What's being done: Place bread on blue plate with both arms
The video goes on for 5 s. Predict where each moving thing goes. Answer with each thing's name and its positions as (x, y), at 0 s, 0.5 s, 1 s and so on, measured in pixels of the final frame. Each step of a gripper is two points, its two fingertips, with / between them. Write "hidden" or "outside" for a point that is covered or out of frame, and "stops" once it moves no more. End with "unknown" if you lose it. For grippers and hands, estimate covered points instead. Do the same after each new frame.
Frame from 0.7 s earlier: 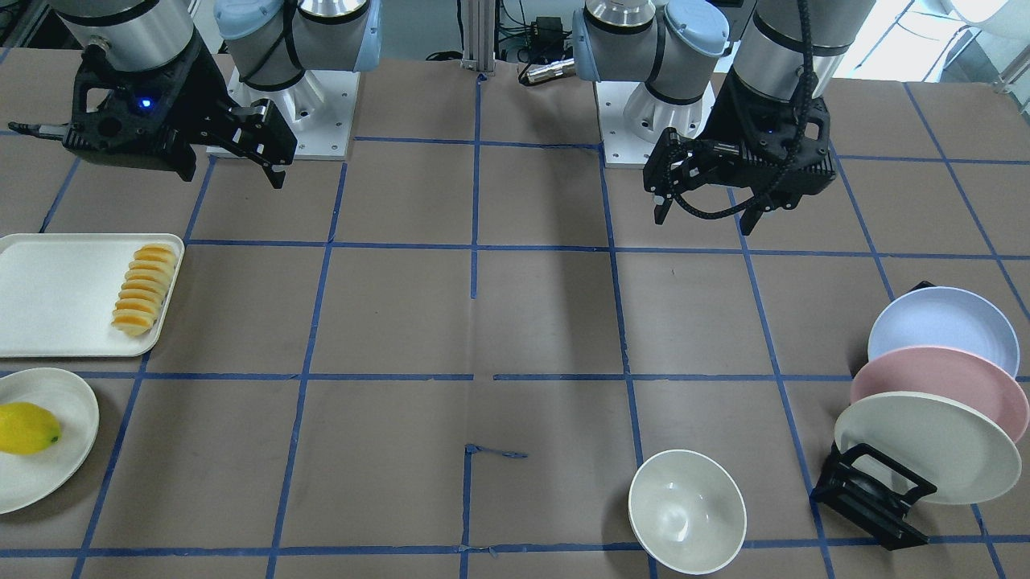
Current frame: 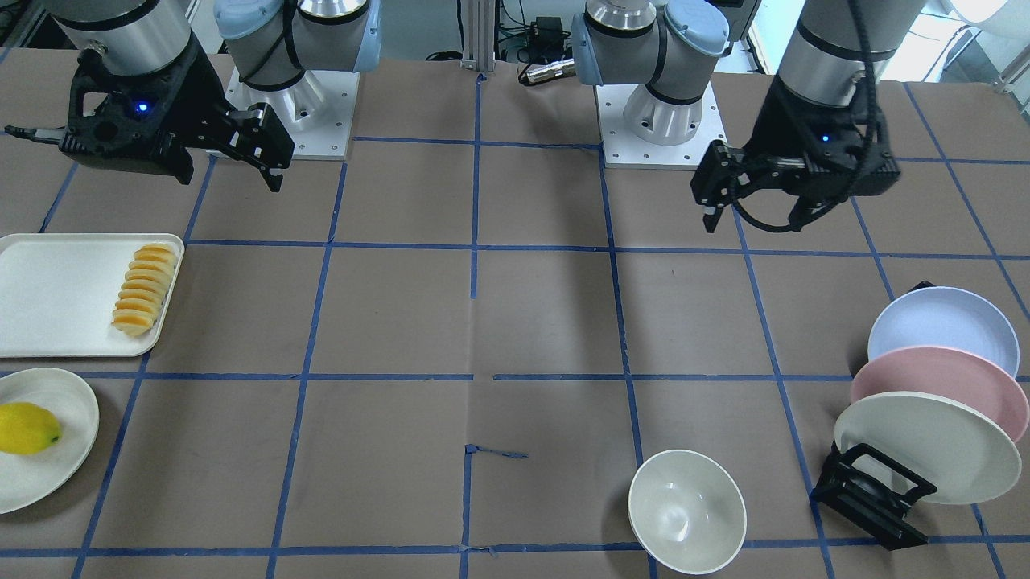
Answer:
ridged yellow bread loaf: (143, 288) (143, 288) (143, 288) (143, 288) (143, 288) (138, 283) (129, 275) (153, 279) (201, 289) (258, 297) (337, 301)
blue plate: (943, 336) (943, 336) (943, 336) (943, 336) (943, 336) (944, 328) (946, 313) (868, 314) (723, 319) (595, 336) (508, 379)
robot's left gripper: (787, 228)/(709, 228) (980, 207)/(914, 236) outside/(993, 268) (1022, 273)/(988, 311) (998, 291)/(968, 323) (987, 302)/(982, 307) (996, 287)/(996, 287) (969, 256)/(969, 256) (829, 289)/(829, 289) (645, 339)/(645, 339) (547, 387)/(547, 387)
robot's right gripper: (277, 186)/(196, 179) (232, 210)/(153, 201) (149, 262)/(80, 253) (147, 280)/(86, 273) (159, 297)/(104, 292) (164, 302)/(126, 297) (136, 289)/(125, 287) (78, 280)/(66, 278) (151, 306)/(142, 304) (262, 309)/(254, 307) (346, 310)/(337, 309)

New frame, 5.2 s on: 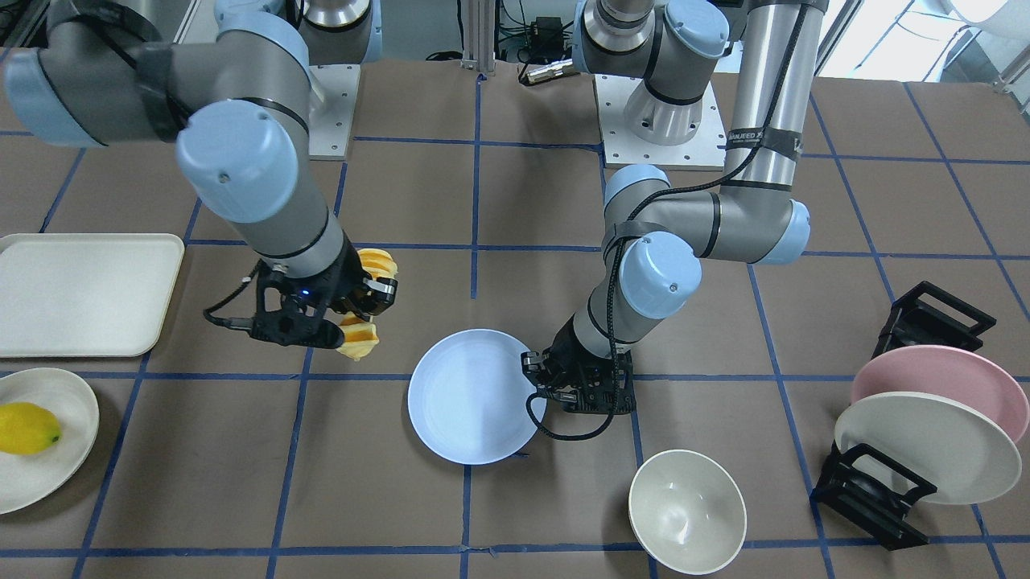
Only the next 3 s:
ridged yellow bread loaf: (367, 302) (412, 335) (457, 368) (462, 383) stops
robot's left gripper: (541, 392)/(538, 391) (623, 397)/(575, 397) (682, 303)/(610, 303) (708, 226)/(631, 225) (710, 222)/(632, 221) (711, 219)/(633, 218) (698, 218)/(621, 215)
robot's right gripper: (377, 321)/(368, 320) (443, 360)/(435, 360) (479, 379)/(471, 379) (502, 374)/(456, 373) (480, 363)/(416, 360) (346, 289)/(273, 277) (301, 217)/(224, 207)

